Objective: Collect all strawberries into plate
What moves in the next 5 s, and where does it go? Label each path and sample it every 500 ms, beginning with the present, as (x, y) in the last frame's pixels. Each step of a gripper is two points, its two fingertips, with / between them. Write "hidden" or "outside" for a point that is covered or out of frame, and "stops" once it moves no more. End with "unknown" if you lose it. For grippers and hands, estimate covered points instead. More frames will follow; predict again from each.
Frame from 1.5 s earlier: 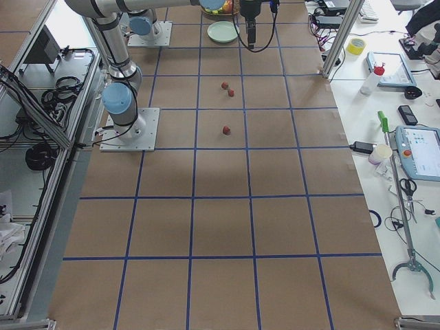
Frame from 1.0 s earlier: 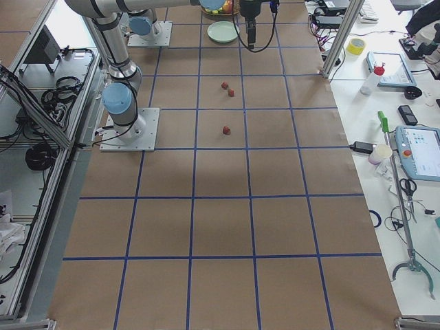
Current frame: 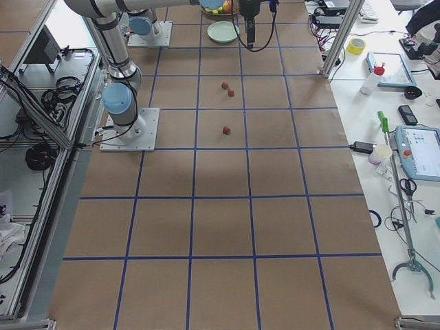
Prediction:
red strawberry: (225, 85) (225, 85) (225, 85) (225, 85) (225, 85) (225, 85) (225, 85) (225, 85) (225, 85) (224, 75) hidden
robot's right gripper: (249, 33)/(250, 48) (245, 34)/(246, 49) (241, 37)/(242, 52) (235, 32)/(233, 46) (242, 46)/(238, 59) (231, 68)/(227, 80) (226, 75)/(221, 86) (229, 78)/(222, 88) (226, 82)/(221, 88) (226, 77)/(224, 80) (224, 56)/(222, 60)

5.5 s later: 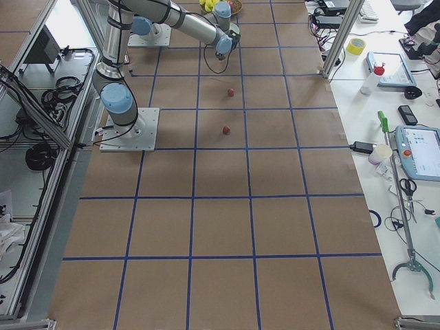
red strawberry: (231, 92) (231, 92) (231, 92) (231, 92) (231, 92) (231, 92) (230, 90) (229, 87) (224, 74) (219, 63) (217, 65)
robot's right gripper: (222, 56)/(220, 59) (223, 51)/(219, 60) (234, 60)/(230, 72) (236, 87)/(229, 99) (238, 83)/(228, 94) (235, 86)/(226, 95) (233, 90)/(228, 95) (230, 86)/(227, 90) (221, 64)/(218, 68) (221, 60)/(219, 64) (221, 60)/(218, 66)

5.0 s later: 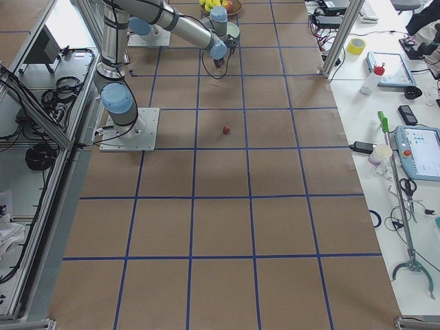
red strawberry: (217, 65) (208, 64) (205, 64) hidden hidden hidden (205, 64) stops
red strawberry: (226, 130) (226, 130) (226, 130) (226, 130) (226, 130) (226, 130) (226, 130) (227, 128) (230, 110) (234, 91) (233, 75)
robot's right gripper: (221, 61)/(219, 66) (225, 53)/(220, 64) (231, 68)/(225, 78) (233, 99)/(229, 110) (225, 114)/(229, 126) (221, 122)/(227, 135) (221, 122)/(227, 135) (223, 126)/(226, 134) (226, 127)/(227, 132) (238, 99)/(239, 103) (231, 72)/(231, 76)

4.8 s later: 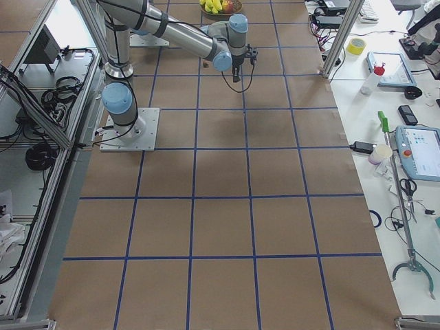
red strawberry: (236, 79) (226, 68) stops
robot's left gripper: outside outside outside outside/(226, 0) outside/(225, 1) outside/(226, 7) (224, 9)/(226, 18) (225, 28)/(225, 36) (224, 43)/(224, 50) (222, 51)/(221, 58) (220, 56)/(220, 61)
robot's right gripper: (235, 77)/(235, 81) (226, 67)/(225, 70) (224, 64)/(222, 68) (225, 58)/(221, 67) (233, 58)/(230, 70) (247, 63)/(246, 79) (247, 36)/(249, 52) (246, 36)/(249, 51) (243, 39)/(246, 53) stops

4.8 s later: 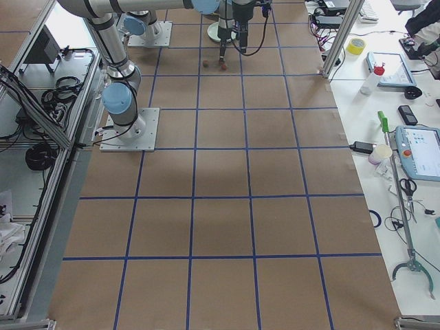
red strawberry: (221, 61) hidden hidden hidden hidden hidden hidden (230, 31) hidden hidden hidden
robot's left gripper: (221, 54)/(220, 60) (220, 58)/(220, 60) (227, 47)/(227, 49) (234, 24)/(234, 27) (229, 22)/(229, 25) (226, 23)/(226, 26) (227, 19)/(228, 26) (234, 21)/(236, 29) (233, 37)/(235, 45) (228, 50)/(230, 58) (226, 60)/(228, 68)

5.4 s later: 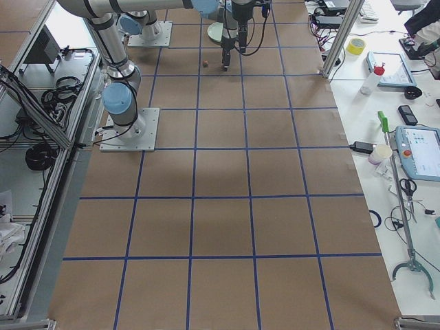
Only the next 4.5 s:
red strawberry: (224, 67) (227, 65) (229, 63) hidden hidden (219, 36) (216, 35) (214, 34) hidden hidden
robot's left gripper: (223, 63)/(224, 70) (224, 66)/(225, 69) (234, 52)/(235, 54) (234, 28)/(234, 31) (225, 25)/(226, 28) (225, 24)/(227, 30) (226, 28)/(228, 36) (218, 43)/(222, 52) (209, 54)/(212, 63) (205, 58)/(208, 66)

